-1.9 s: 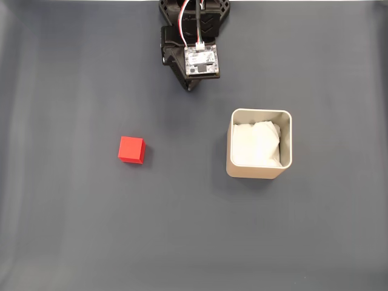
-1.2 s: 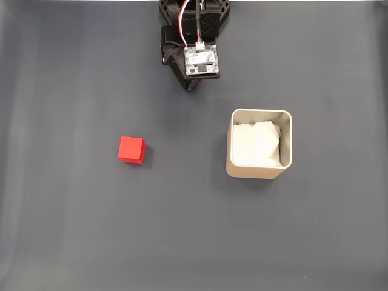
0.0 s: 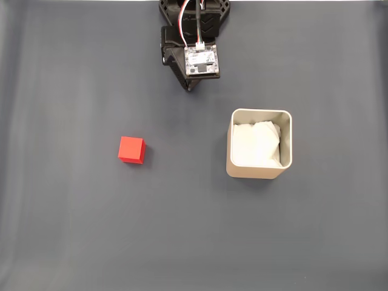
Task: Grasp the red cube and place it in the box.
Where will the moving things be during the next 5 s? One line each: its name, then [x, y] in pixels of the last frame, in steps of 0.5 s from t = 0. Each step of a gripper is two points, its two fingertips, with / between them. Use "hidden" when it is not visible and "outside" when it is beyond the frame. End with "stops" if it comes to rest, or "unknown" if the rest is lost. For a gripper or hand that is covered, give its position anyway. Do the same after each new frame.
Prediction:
black robot gripper: [187, 90]/[190, 90] [187, 91]/[190, 91] [186, 107]/[191, 108] [173, 118]/[177, 119] [144, 118]/[150, 119] [115, 120]/[139, 125] [106, 120]/[158, 126] [105, 131]/[164, 138] [108, 139]/[165, 146] [111, 146]/[167, 152] [115, 149]/[170, 154]

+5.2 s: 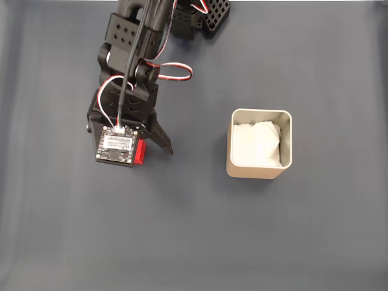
red cube: [132, 150] [132, 150] [131, 150] [131, 149] hidden [184, 115] [212, 109] [236, 112] [248, 122] [258, 127] [266, 126]
black robot gripper: [117, 149]/[172, 154] [117, 151]/[168, 157] [117, 151]/[156, 157] [127, 144]/[153, 148] [148, 126]/[176, 128] [170, 120]/[199, 118] [197, 117]/[229, 109] [221, 124]/[251, 110] [233, 134]/[263, 119] [243, 139]/[273, 124] [250, 139]/[281, 123]

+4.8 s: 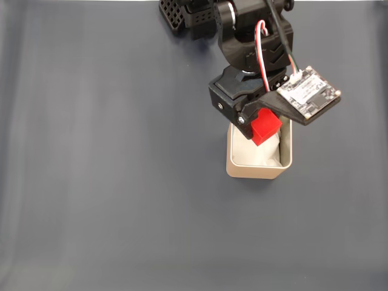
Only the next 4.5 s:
red cube: [266, 126] [267, 127] [255, 141] [247, 150] stops
black robot gripper: [250, 138]/[280, 123] [251, 140]/[283, 123] [249, 140]/[291, 117] [247, 140]/[295, 114] [239, 146]/[268, 133] [206, 147]/[216, 144] [185, 130]/[190, 130] [177, 112]/[181, 113] [184, 101]/[188, 101] [192, 90]/[195, 90]

